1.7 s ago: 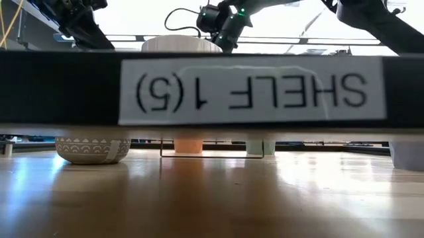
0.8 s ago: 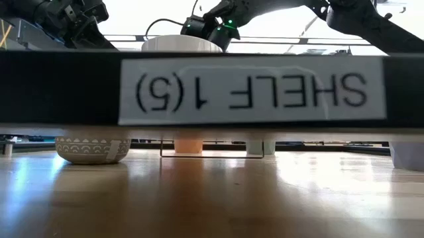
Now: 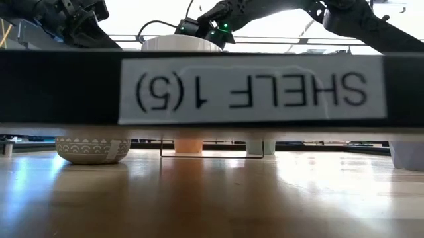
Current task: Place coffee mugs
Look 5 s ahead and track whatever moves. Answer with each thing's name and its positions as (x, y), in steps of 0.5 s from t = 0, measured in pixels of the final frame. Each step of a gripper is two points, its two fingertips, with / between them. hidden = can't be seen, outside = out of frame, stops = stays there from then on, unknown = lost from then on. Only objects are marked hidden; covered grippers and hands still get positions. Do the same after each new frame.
orange mug: (188, 135) (188, 135) (188, 135) (188, 135) (188, 135) (188, 135) (187, 135) (185, 134) (181, 131) hidden (197, 30)
left gripper: (125, 52)/(121, 56) (123, 47)/(122, 52) (123, 44)/(122, 50) (124, 39)/(125, 47) (124, 33)/(128, 43) stops
right gripper: (183, 103)/(195, 106) (185, 109)/(197, 111) (184, 105)/(196, 108) (186, 107)/(198, 110) (187, 108)/(198, 111) (190, 115)/(201, 117) (194, 121)/(201, 122) (195, 121)/(199, 122) (192, 118)/(196, 119) (196, 81)/(200, 82) (209, 28)/(213, 30)

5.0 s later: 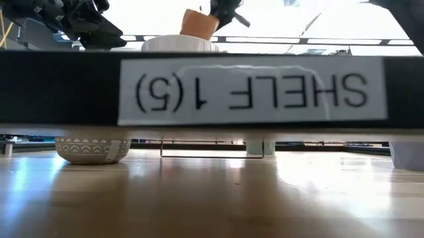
orange mug: (197, 30) (228, 27) (258, 23) (259, 57) (254, 76) hidden hidden hidden hidden hidden hidden
right gripper: (209, 28)/(213, 30) (237, 15)/(242, 16) (265, 3)/(270, 3) (265, 40)/(270, 41) (259, 62)/(265, 63) (259, 73)/(264, 75) (261, 84)/(266, 85) (262, 89)/(268, 90) (261, 89)/(268, 90) (258, 88)/(268, 89) (254, 75)/(264, 78)

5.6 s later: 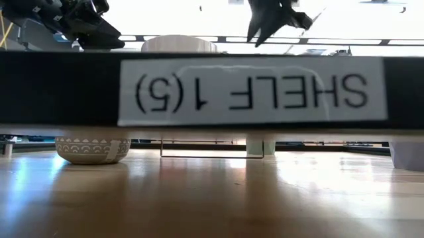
left gripper: (121, 34)/(125, 44) (121, 34)/(125, 44) (124, 35)/(127, 45) (129, 24)/(132, 34) (132, 12)/(136, 22) (136, 6)/(139, 16) (132, 26)/(131, 36) (98, 28)/(87, 33) (64, 32)/(45, 34) (28, 44)/(8, 48) (4, 44)/(0, 46)
right gripper: (248, 42)/(256, 47) (280, 4)/(285, 9) (317, 8)/(317, 17) (320, 4)/(315, 12) (310, 15)/(306, 24) (305, 22)/(303, 31) (305, 22)/(303, 30) (305, 25)/(303, 33) (306, 27)/(303, 35) stops

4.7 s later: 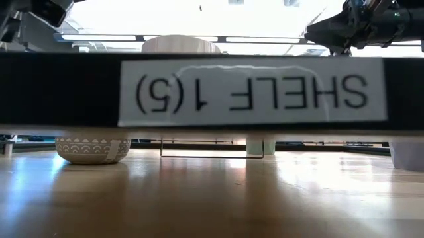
yellow mug with white handle: hidden hidden hidden hidden hidden hidden hidden (17, 28) (30, 21) (50, 9) (99, 4)
left gripper: (8, 41)/(0, 44) (1, 46)/(0, 48) (0, 40)/(0, 41) (0, 46)/(0, 48) (0, 59)/(0, 61) (0, 70)/(0, 72) (0, 71)/(0, 73) outside outside outside outside

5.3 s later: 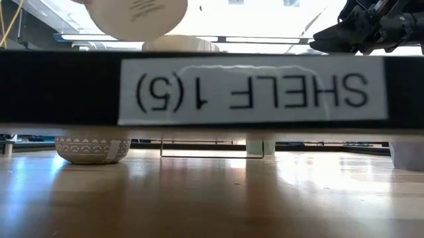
yellow mug with white handle: (132, 3) (149, 7) (142, 12) (118, 16) (108, 20) (108, 24) (122, 26) (127, 30) stops

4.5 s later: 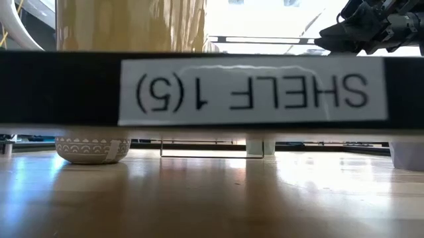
right gripper: (319, 33)/(314, 42) (313, 31)/(309, 40) (302, 43)/(302, 51) (292, 56)/(294, 63) (277, 72)/(284, 78) (264, 92)/(274, 97) (267, 101)/(279, 105) (267, 104)/(279, 107) (268, 110)/(278, 112) (270, 117)/(277, 119) (272, 122)/(277, 123)

